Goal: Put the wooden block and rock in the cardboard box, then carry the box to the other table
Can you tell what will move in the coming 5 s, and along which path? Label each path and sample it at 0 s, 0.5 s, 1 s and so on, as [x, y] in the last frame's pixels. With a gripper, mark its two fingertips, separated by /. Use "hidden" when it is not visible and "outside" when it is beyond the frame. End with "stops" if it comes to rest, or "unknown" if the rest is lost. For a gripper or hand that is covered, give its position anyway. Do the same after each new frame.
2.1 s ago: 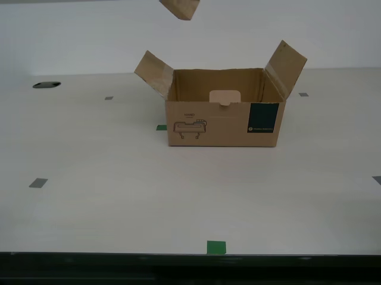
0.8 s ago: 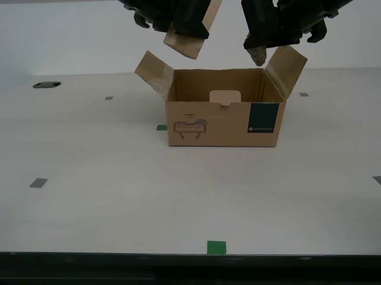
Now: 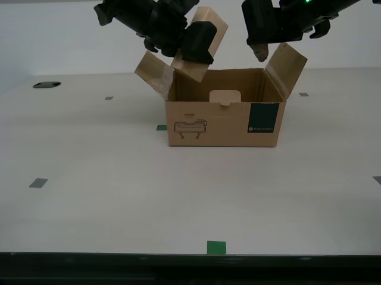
wooden block: [199, 45] [200, 43] [200, 44] [200, 44] [199, 45] [201, 58] [212, 102] [218, 107] stops
rough brown rock: [258, 45] [254, 60] [254, 60] [254, 60] [255, 69] [256, 110] hidden hidden hidden hidden hidden
left gripper: [212, 62]/[197, 60] [213, 61]/[198, 59] [213, 61]/[198, 59] [212, 62]/[198, 59] [212, 62]/[197, 60] [211, 63]/[194, 61] [212, 64]/[189, 61] [214, 60]/[189, 59] [215, 41]/[189, 45] [210, 16]/[181, 24] [181, 10]/[153, 19]
right gripper: [248, 43]/[260, 43] [244, 61]/[257, 60] [243, 61]/[257, 61] [244, 61]/[257, 61] [244, 63]/[257, 62] [240, 66]/[260, 65] [236, 66]/[264, 65] [234, 59]/[262, 58] [231, 37]/[260, 41] outside outside

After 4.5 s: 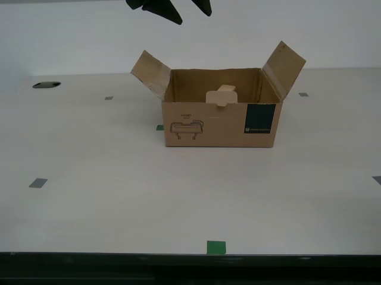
left gripper: [210, 15]/[181, 24] [180, 9]/[152, 19] [154, 6]/[126, 16] [143, 15]/[116, 25] [145, 43]/[120, 56] [149, 50]/[125, 65] [155, 59]/[132, 75] [162, 67]/[140, 83] [168, 71]/[147, 88] [174, 75]/[154, 92] [175, 78]/[159, 93]
right gripper: outside outside outside outside outside [286, 26]/[322, 32] [276, 48]/[310, 54] [270, 61]/[303, 65] [268, 68]/[300, 71] [265, 75]/[297, 77] [269, 79]/[291, 81]

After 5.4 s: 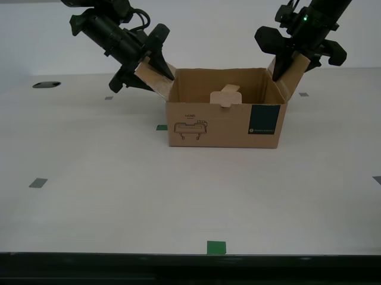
cardboard box: [225, 104] [225, 97] [226, 91] [226, 84] [228, 82] [230, 81] [229, 83] [229, 82] [227, 82] stops
wooden block: [222, 107] [223, 101] [224, 95] [224, 88] [226, 87] stops
left gripper: [173, 80]/[163, 91] [171, 73]/[163, 83] [170, 66]/[163, 74] [168, 60]/[163, 65] [169, 56]/[164, 61] [170, 52]/[165, 58] [167, 57]/[162, 62] [167, 56]/[162, 62] [168, 55]/[162, 60] [168, 52]/[163, 57] [170, 51]/[164, 56]
right gripper: [274, 81]/[283, 83] [277, 73]/[285, 75] [279, 66]/[286, 68] [281, 58]/[287, 61] [283, 57]/[289, 60] stops

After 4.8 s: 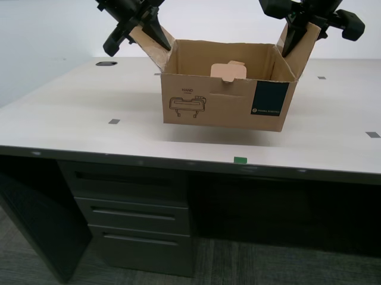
cardboard box: [227, 79] [227, 80] [226, 81] [223, 82] [223, 81] [222, 81] [221, 80] [218, 77] [220, 78] [217, 82] [213, 85]
wooden block: [226, 84] [226, 85] [225, 85] [224, 85] [223, 84] [223, 83] [224, 82] [225, 75] [226, 76] [223, 79] [219, 83]
left gripper: [170, 50]/[164, 55] [169, 52]/[164, 57] [168, 54]/[163, 59] [166, 55]/[161, 60] [165, 55]/[160, 60] [165, 55]/[160, 60] [165, 55]/[160, 60] [165, 52]/[160, 57] [166, 52]/[161, 57] [163, 56]/[158, 61] [159, 61]/[154, 66]
right gripper: [283, 56]/[289, 59] [283, 56]/[289, 59] [282, 57]/[288, 59] [281, 57]/[287, 59] [280, 57]/[286, 59] [279, 56]/[285, 59] [279, 56]/[285, 59] [278, 58]/[284, 60] [280, 59]/[286, 61] [276, 62]/[282, 64] [272, 65]/[278, 67]

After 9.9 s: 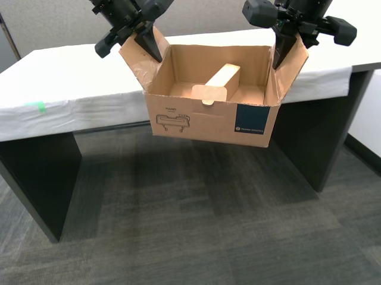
cardboard box: [214, 88] [214, 88] [215, 88] [215, 90] [217, 93] [220, 95] [221, 93] [219, 87] [216, 79] [213, 84] [215, 86]
wooden block: [221, 85] [221, 85] [221, 85] [220, 87] [220, 90] [222, 91] [223, 89] [222, 83] [219, 76] [215, 84] [214, 92]
left gripper: [161, 62]/[156, 66] [160, 62]/[156, 67] [160, 62]/[155, 67] [158, 68]/[153, 72] [157, 72]/[152, 76] [159, 72]/[154, 76] [161, 69]/[156, 73] [163, 64]/[158, 68] [161, 56]/[157, 61] [161, 60]/[157, 64] [168, 66]/[164, 69]
right gripper: [274, 69]/[280, 71] [275, 70]/[281, 72] [276, 71]/[282, 73] [276, 71]/[282, 73] [277, 72]/[283, 74] [280, 74]/[285, 76] [279, 73]/[285, 74] [276, 68]/[282, 70] [273, 59]/[278, 61] [265, 68]/[271, 70] [261, 65]/[266, 66]

